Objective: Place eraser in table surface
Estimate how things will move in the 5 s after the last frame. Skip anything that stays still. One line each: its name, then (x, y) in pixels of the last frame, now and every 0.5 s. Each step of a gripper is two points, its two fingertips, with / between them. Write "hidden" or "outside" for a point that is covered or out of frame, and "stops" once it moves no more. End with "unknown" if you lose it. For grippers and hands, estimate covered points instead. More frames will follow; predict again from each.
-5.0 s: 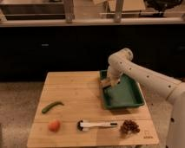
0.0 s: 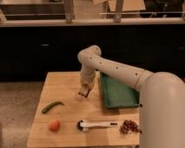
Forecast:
whiteboard eraser: (85, 90) (85, 92) (84, 93) (83, 94) (83, 95) (82, 96) (83, 98) (84, 101) (84, 101) (83, 100) (87, 104)
robot's right gripper: (87, 89)/(85, 88) (86, 89)/(84, 89) (85, 91)/(83, 90) (84, 92)/(82, 92) (83, 93)/(81, 93) (82, 94)/(80, 94) (83, 97)/(81, 96) (84, 99)/(83, 99) (88, 101)/(79, 99) (92, 101)/(74, 97) (92, 99)/(74, 95)

